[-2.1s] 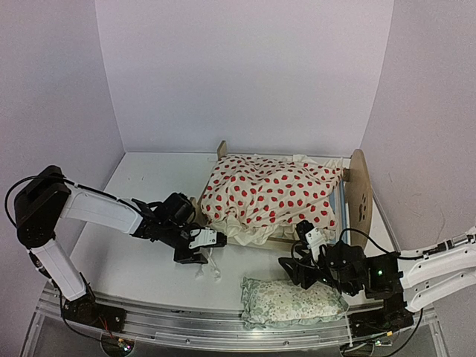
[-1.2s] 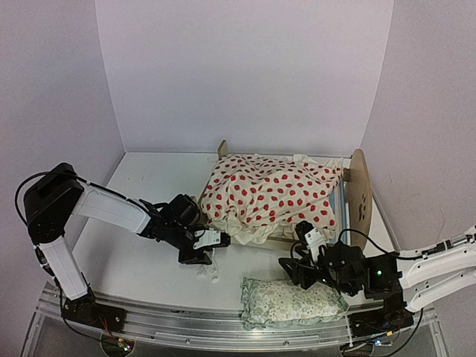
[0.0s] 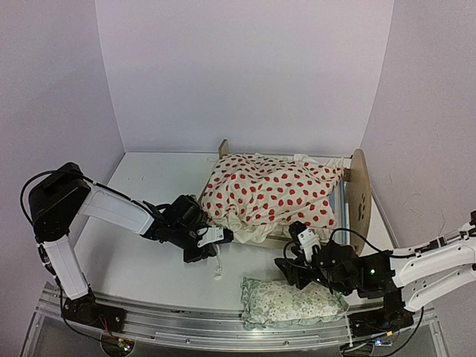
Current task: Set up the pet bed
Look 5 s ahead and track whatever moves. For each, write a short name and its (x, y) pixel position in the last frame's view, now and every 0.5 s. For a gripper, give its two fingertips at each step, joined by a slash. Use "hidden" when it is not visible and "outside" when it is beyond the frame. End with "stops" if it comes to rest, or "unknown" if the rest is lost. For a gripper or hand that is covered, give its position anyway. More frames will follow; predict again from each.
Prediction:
robot's left gripper: (214, 254)/(214, 254) (210, 249)/(210, 249) (205, 246)/(205, 246) (202, 244)/(202, 244) (203, 245)/(203, 245) (201, 245)/(201, 245) (201, 245)/(201, 245) (200, 245)/(200, 245) (200, 245)/(200, 245) (200, 245)/(200, 245) (208, 243)/(208, 243)
robot's right gripper: (276, 261)/(292, 250) (246, 263)/(261, 252) (211, 271)/(220, 265) (209, 264)/(220, 257) (214, 256)/(229, 248) (214, 250)/(227, 246) (209, 246)/(219, 243) (209, 242)/(218, 240) (209, 241)/(214, 240) (210, 240)/(211, 240) (215, 246)/(216, 246)

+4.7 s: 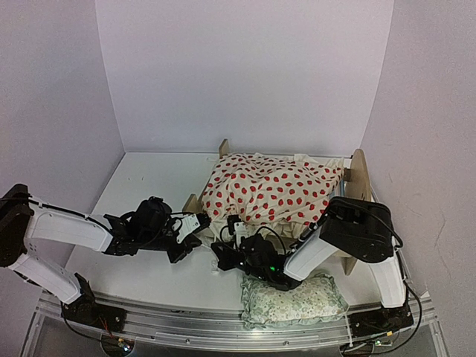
robot's left gripper: (200, 243)/(200, 243) (212, 241)/(212, 241) (217, 239)/(217, 239) (225, 241)/(225, 241) (226, 242)/(226, 242) (227, 242)/(227, 242) (227, 238)/(231, 245) (224, 235)/(228, 243) (217, 229)/(222, 238) (202, 238)/(208, 247) (209, 249)/(213, 256)
robot's right gripper: (214, 244)/(214, 244) (216, 244)/(216, 244) (216, 248)/(218, 247) (221, 253)/(229, 251) (234, 252)/(242, 249) (225, 246)/(234, 244) (239, 255)/(247, 253) (239, 254)/(247, 252) (230, 247)/(238, 246) (225, 248)/(234, 246) (227, 251)/(235, 249)

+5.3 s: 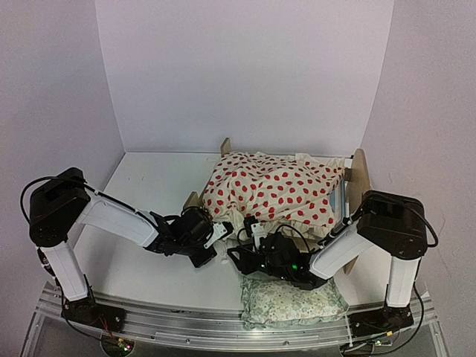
robot's left gripper: (211, 250)/(211, 250) (215, 236)/(215, 236) (217, 233)/(217, 233) (210, 233)/(210, 233) (204, 231)/(204, 231) (205, 230)/(205, 230) (204, 226)/(204, 226) (204, 226)/(204, 226) (202, 225)/(202, 225) (216, 227)/(216, 227) (225, 230)/(225, 230)
robot's right gripper: (228, 251)/(237, 248) (230, 251)/(238, 249) (214, 246)/(227, 239) (208, 255)/(223, 243) (218, 263)/(232, 250) (203, 255)/(218, 242) (204, 250)/(220, 238) (205, 246)/(221, 235) (202, 246)/(217, 234) (204, 248)/(218, 237) (207, 251)/(220, 239)

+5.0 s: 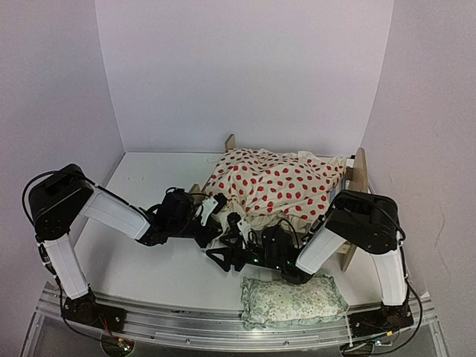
robot's left gripper: (225, 230)/(225, 230) (227, 235)/(227, 235) (231, 238)/(231, 238) (233, 239)/(233, 239) (232, 234)/(232, 234) stops
robot's right gripper: (207, 251)/(220, 239) (218, 254)/(232, 241) (234, 251)/(248, 241) (231, 249)/(242, 240) (230, 246)/(238, 238) (226, 244)/(234, 235) (225, 241)/(232, 233) (227, 241)/(234, 232) (229, 240)/(235, 231) (227, 236)/(233, 227) (229, 234)/(230, 233)

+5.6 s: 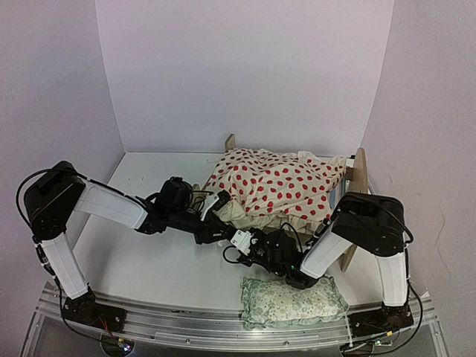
robot's left gripper: (229, 230)/(232, 235) (220, 218)/(229, 232) (211, 222)/(221, 235) (212, 229)/(219, 238) (217, 237)/(217, 237) (208, 230)/(208, 230) (198, 231)/(198, 231) (180, 219)/(180, 219) (177, 215)/(177, 215) (165, 196)/(187, 204) (170, 193)/(187, 199)
robot's right gripper: (229, 233)/(230, 233) (228, 233)/(228, 233) (226, 233)/(227, 232) (225, 233)/(226, 232) (224, 232)/(225, 232) (232, 234)/(232, 233) (238, 230)/(239, 230) (246, 224)/(247, 223) (253, 240)/(253, 240) (235, 252)/(252, 230) (291, 216)/(325, 195)

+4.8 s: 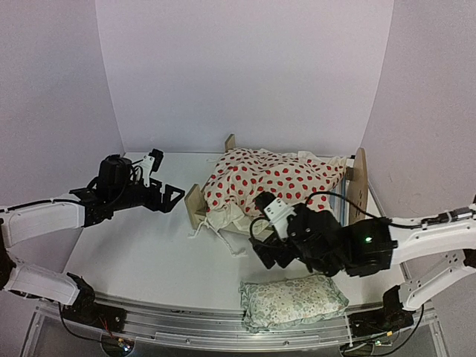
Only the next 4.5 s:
wooden pet bed frame: (283, 197) (281, 197) (278, 197) (263, 196) (260, 196) stops
strawberry-print cushion with ties: (271, 190) (268, 189) (265, 189) (250, 188) (246, 187) stops
green floral pillow: (292, 303) (292, 303) (292, 303) (274, 303) (263, 302) stops
robot's left gripper: (161, 185)/(183, 194) (177, 206)/(192, 211) (191, 205)/(195, 207) (164, 192)/(173, 195) (142, 178)/(167, 180) (191, 170)/(212, 183) (283, 230)/(291, 255) (290, 220)/(299, 242) (290, 221)/(291, 223) (287, 214)/(287, 214)
robot's right gripper: (251, 240)/(281, 214) (310, 202)/(346, 185) (310, 198)/(347, 180) (294, 202)/(331, 180) (291, 203)/(327, 180) (304, 160)/(343, 148) (304, 158)/(342, 147) (303, 175)/(339, 164) (305, 181)/(341, 170) (301, 178)/(336, 165)

